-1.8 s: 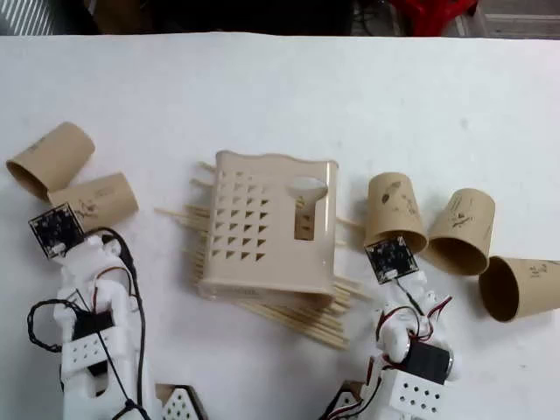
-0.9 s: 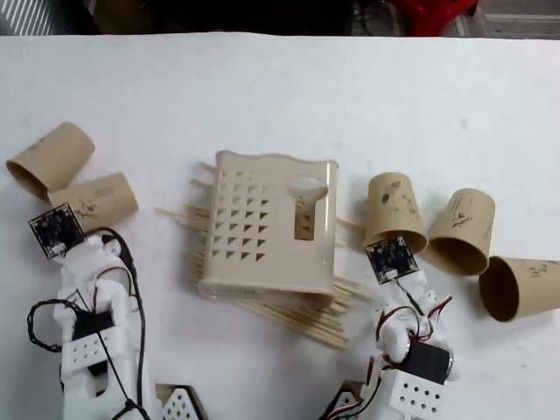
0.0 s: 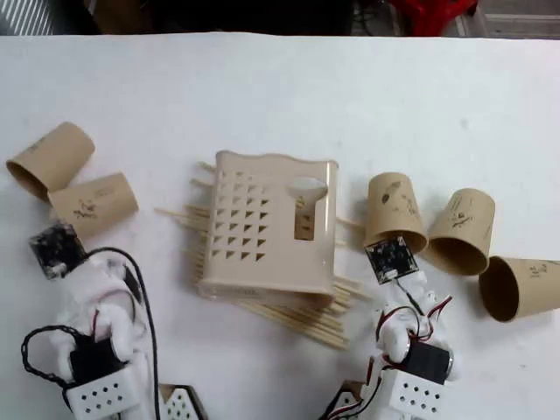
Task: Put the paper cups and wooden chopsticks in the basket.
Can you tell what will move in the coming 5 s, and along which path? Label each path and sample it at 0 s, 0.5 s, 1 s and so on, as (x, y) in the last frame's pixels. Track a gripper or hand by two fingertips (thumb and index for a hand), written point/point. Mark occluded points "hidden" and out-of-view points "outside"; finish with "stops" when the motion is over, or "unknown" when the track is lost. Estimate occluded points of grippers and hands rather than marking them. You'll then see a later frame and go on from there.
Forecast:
beige plastic basket: (270, 228) (270, 228) (270, 228) (272, 228) (275, 226) (275, 226) (275, 217) (274, 190) (274, 163) (283, 125) (289, 92)
left gripper: (101, 269)/(110, 263) (115, 295)/(125, 290) (145, 296)/(156, 295) (156, 296)/(166, 296) stops
right gripper: (391, 304)/(401, 299) (391, 304)/(401, 299) (396, 283)/(437, 270) (349, 235)/(390, 218) (316, 201)/(354, 183) (311, 193)/(341, 180) (317, 182)/(341, 174) (317, 155)/(341, 148) (317, 129)/(342, 123) (330, 100)/(354, 96) (331, 70)/(354, 66)

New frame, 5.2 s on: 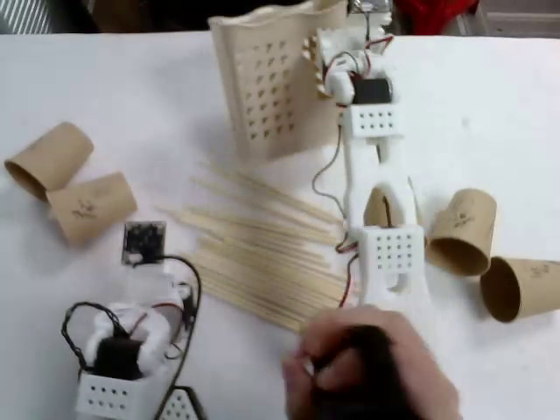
beige plastic basket: (287, 81) (288, 80) (290, 84) (295, 96) (288, 108) (290, 123) (294, 135) (284, 90) (277, 69) (284, 73) (295, 86)
right gripper: (325, 57)/(348, 52) (326, 57)/(350, 54) (329, 61)/(353, 59) (334, 71)/(357, 68) (328, 83)/(352, 79) (333, 95)/(356, 91) (337, 100)/(361, 95) (326, 63)/(350, 58) (315, 52)/(340, 48) (318, 77)/(342, 74) (325, 102)/(348, 101)
hand on the right: (290, 361)/(305, 343) (313, 396)/(332, 369) (332, 417)/(351, 390) (346, 418)/(357, 403) outside outside outside (311, 418)/(298, 361) (304, 387)/(298, 327) (344, 406)/(347, 371) outside

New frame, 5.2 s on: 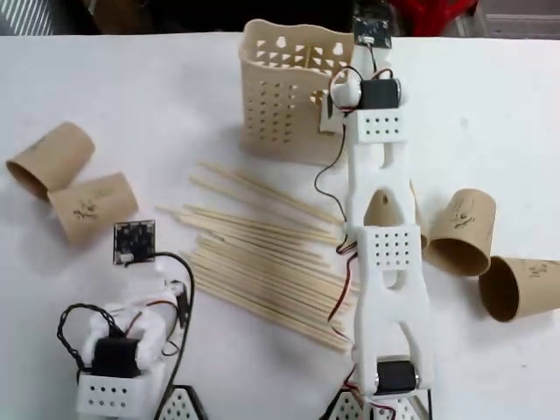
beige plastic basket: (298, 93) (293, 101) (288, 109) (288, 106) (289, 100) (289, 95) (289, 91) (288, 94) (286, 106) (283, 117) (281, 129)
left gripper: (150, 295)/(160, 295) (150, 295)/(160, 295) (150, 295)/(160, 295) (150, 295)/(160, 295) (148, 282)/(159, 282) (140, 219)/(151, 220) (152, 144)/(164, 144) (225, 45)/(241, 39) (230, 57)/(248, 51) (223, 70)/(240, 65) (214, 75)/(229, 72)
right gripper: (327, 110)/(351, 109) (322, 118)/(346, 117) (317, 126)/(341, 124) (318, 120)/(342, 118) (320, 111)/(344, 109) (320, 107)/(344, 105) (320, 103)/(344, 102) (320, 106)/(343, 104) (316, 119)/(340, 116) (313, 131)/(337, 127) (308, 142)/(333, 137)

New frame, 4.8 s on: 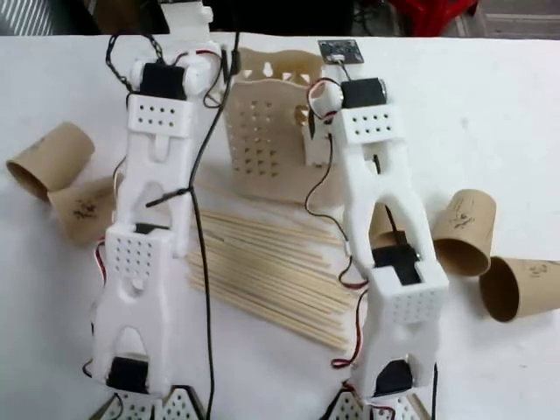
beige plastic basket: (281, 126) (280, 134) (304, 123) (336, 130) (342, 131) (339, 130) (320, 117) (304, 89) (317, 138) (297, 198) (273, 190)
brown paper cup: (395, 214) (395, 214) (395, 214) (398, 217) (398, 217) (403, 219) (420, 226) (415, 225) stops
brown paper cup: (461, 233) (461, 233) (461, 233) (463, 233) (464, 234) (467, 236) (479, 245) stops
brown paper cup: (522, 288) (522, 288) (522, 288) (523, 289) (523, 290) (526, 294) (536, 310) stops
left gripper: (220, 73)/(236, 68) (206, 80)/(218, 78) (200, 71)/(213, 70) (198, 74)/(210, 74) (180, 74)/(192, 74) (172, 74)/(183, 74) (168, 68)/(180, 67) (160, 44)/(175, 39) (184, 58)/(199, 53) (204, 96)/(223, 90) (220, 143)/(242, 140)
right gripper: (311, 140)/(334, 136) (304, 146)/(330, 140) (324, 135)/(359, 132) (339, 132)/(378, 131) (362, 125)/(397, 127) (368, 118)/(398, 121) (356, 84)/(380, 81) (347, 46)/(369, 40) (363, 84)/(386, 76) (338, 135)/(362, 125) (316, 140)/(340, 130)
hand on the right: outside outside outside outside (436, 418)/(446, 400) (421, 418)/(429, 409) (374, 418)/(387, 411) outside outside outside outside

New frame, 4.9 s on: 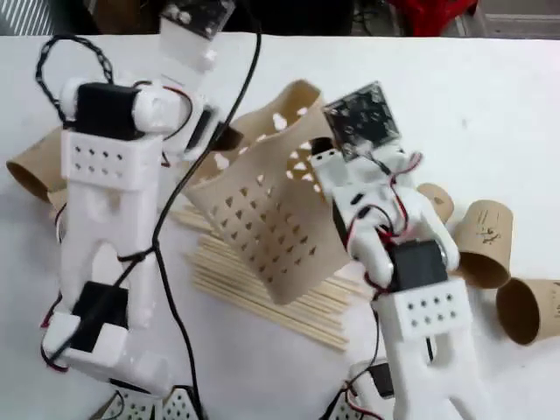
beige plastic basket: (274, 192) (270, 180) (274, 191) (278, 207) (278, 156) (276, 138) (276, 138) (276, 139) (286, 130) (303, 126) (270, 101)
left gripper: (219, 142)/(242, 137) (223, 147)/(243, 149) (211, 136)/(226, 141) (195, 109)/(208, 112) (232, 96)/(250, 85) (272, 114)/(296, 107) (269, 113)/(290, 108) (266, 112)/(283, 109) (278, 106)/(292, 107) (300, 110)/(310, 114) (268, 91)/(277, 94)
right gripper: (317, 140)/(341, 129) (312, 142)/(337, 132) (316, 152)/(340, 142) (324, 157)/(346, 143) (331, 121)/(347, 91) (331, 112)/(347, 79) (329, 121)/(346, 91) (326, 130)/(346, 102) (326, 143)/(349, 124) (332, 153)/(363, 143) (335, 175)/(367, 170)

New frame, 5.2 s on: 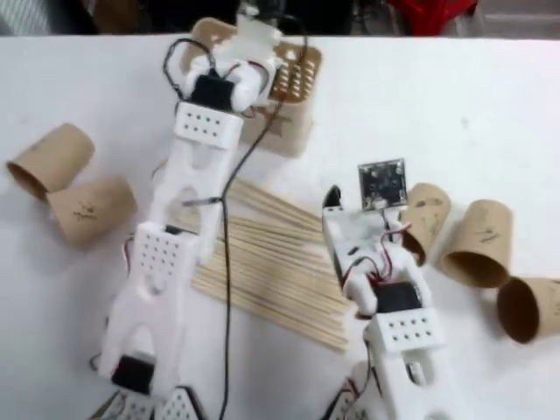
beige plastic basket: (252, 88) (253, 101) (259, 115) (264, 112) (262, 113) (259, 125) (261, 130) (264, 129) stops
left gripper: (249, 81)/(258, 83) (251, 96)/(260, 99) (257, 109)/(266, 111) (264, 110)/(272, 112) (263, 115)/(272, 117) (260, 120)/(271, 123) (258, 115)/(271, 118) (255, 105)/(271, 109) (252, 95)/(270, 99) (214, 138)/(232, 141) (168, 194)/(184, 197)
right gripper: (335, 186)/(367, 182) (365, 208)/(392, 204) (383, 241)/(409, 237) (383, 256)/(407, 251) (382, 257)/(405, 253) (382, 257)/(405, 253) (382, 257)/(405, 253) (382, 257)/(405, 253) (382, 257)/(405, 253) (420, 264)/(449, 266) (467, 273)/(503, 282)

